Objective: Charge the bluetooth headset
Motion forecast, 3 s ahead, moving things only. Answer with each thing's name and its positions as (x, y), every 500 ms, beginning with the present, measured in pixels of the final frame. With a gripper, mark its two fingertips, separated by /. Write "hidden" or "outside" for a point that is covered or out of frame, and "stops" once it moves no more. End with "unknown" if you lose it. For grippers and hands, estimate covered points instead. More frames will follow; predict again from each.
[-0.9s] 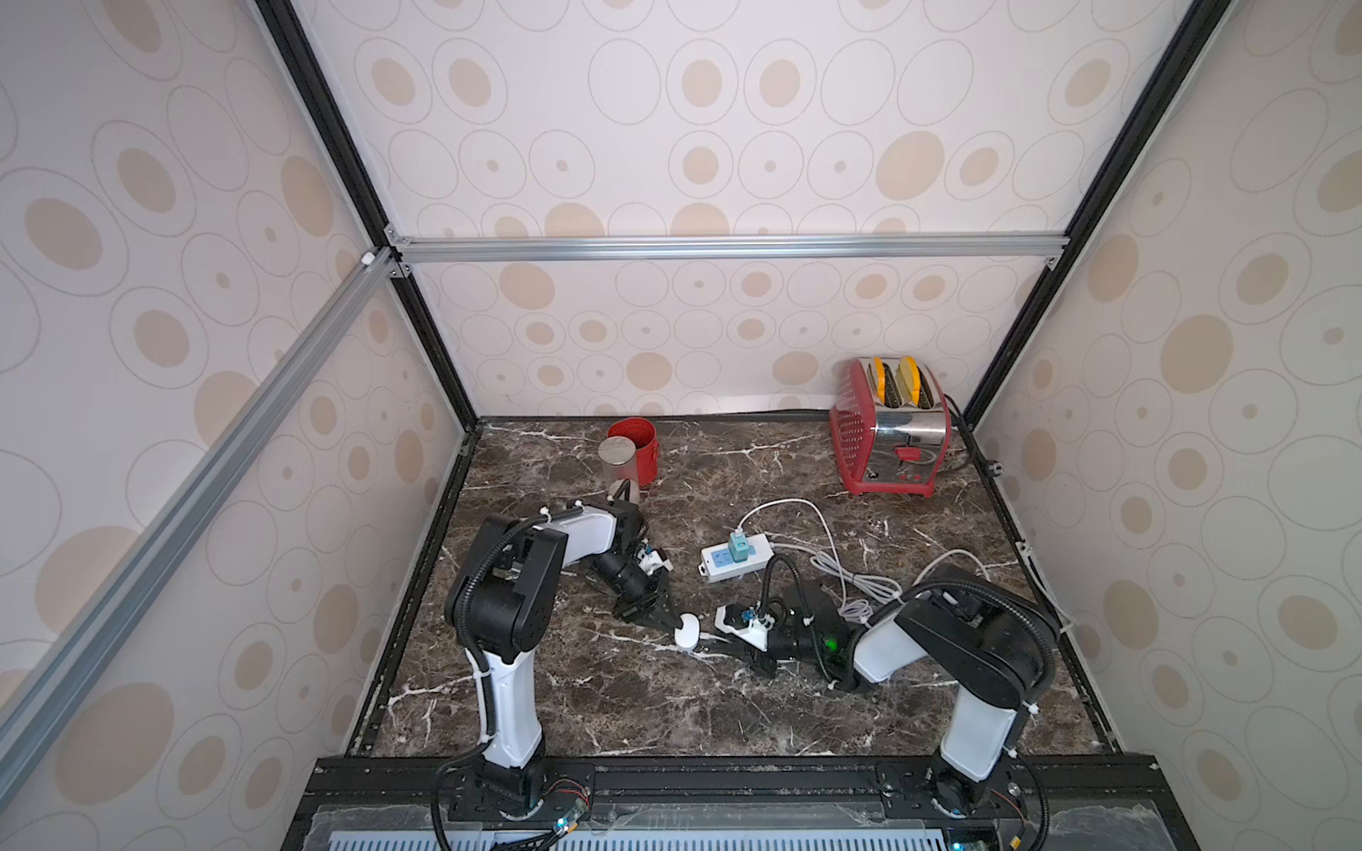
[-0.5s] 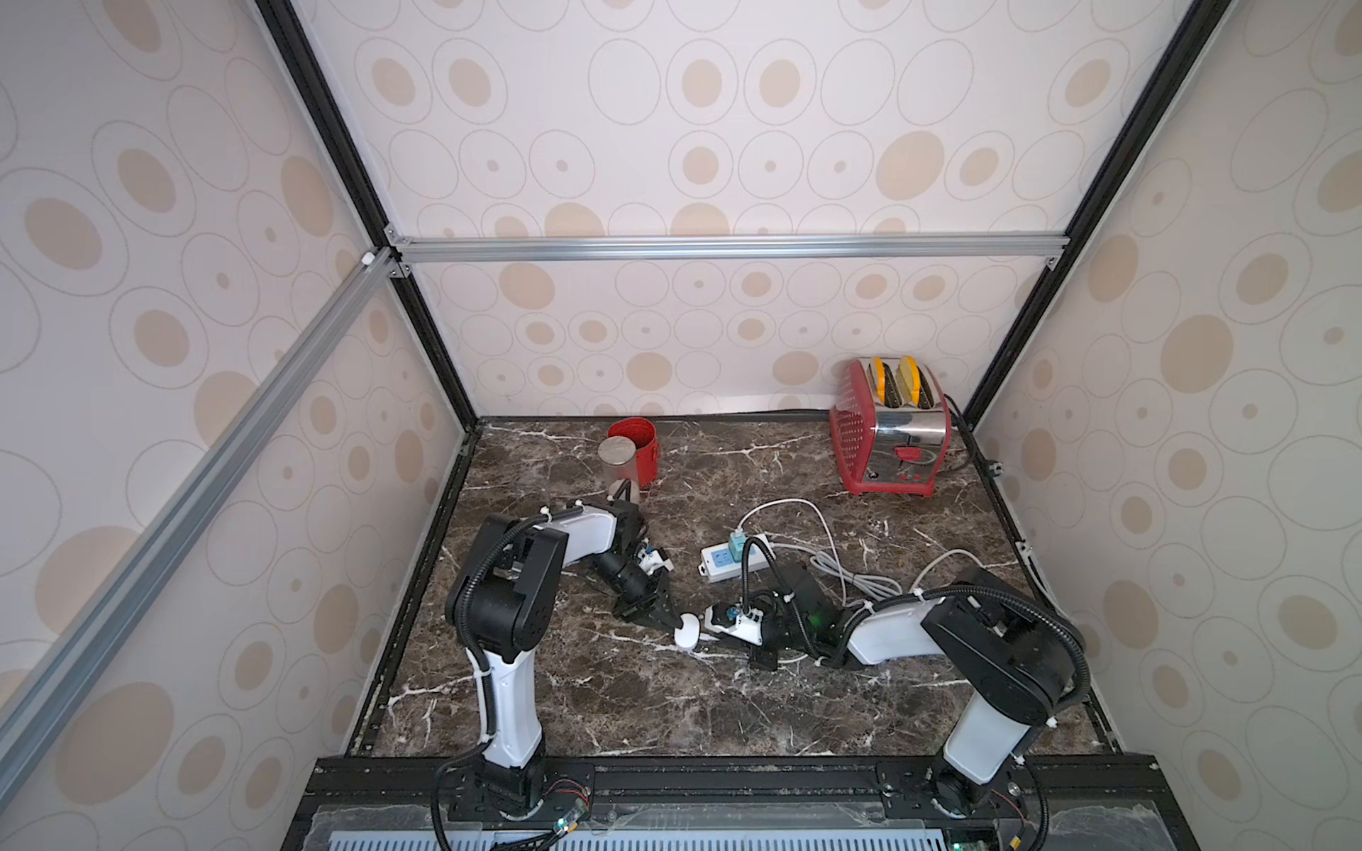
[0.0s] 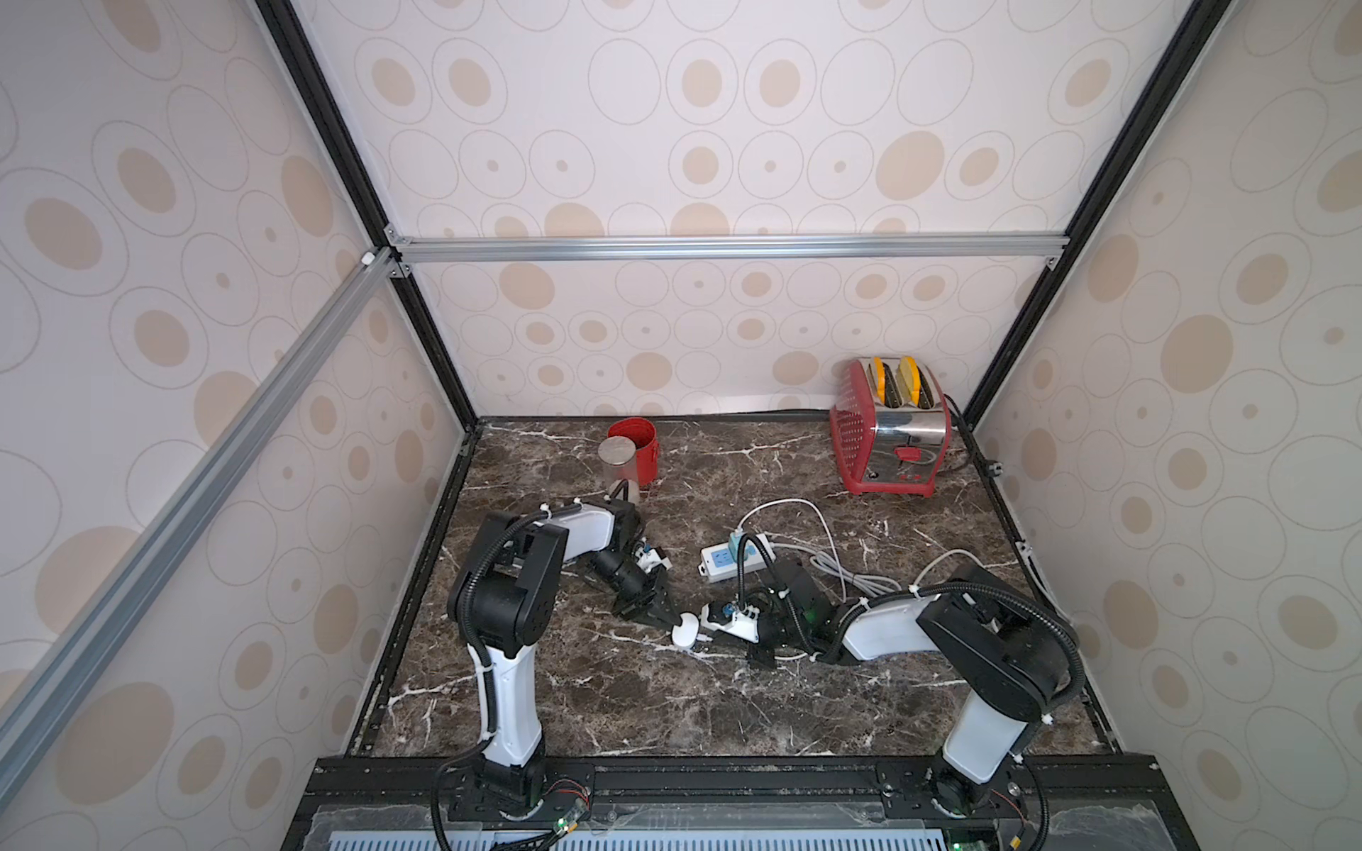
left gripper: (670, 632)/(679, 619) (668, 630)/(677, 617) (662, 628)/(677, 613) (648, 580)/(656, 557) (635, 533)/(636, 501) (601, 542)/(596, 513) (572, 542)/(524, 536)
right gripper: (698, 643)/(700, 634) (696, 638)/(700, 630) (700, 638)/(704, 623) (753, 608)/(762, 590) (807, 578)/(820, 558) (865, 554)/(880, 536) (882, 551)/(931, 542)

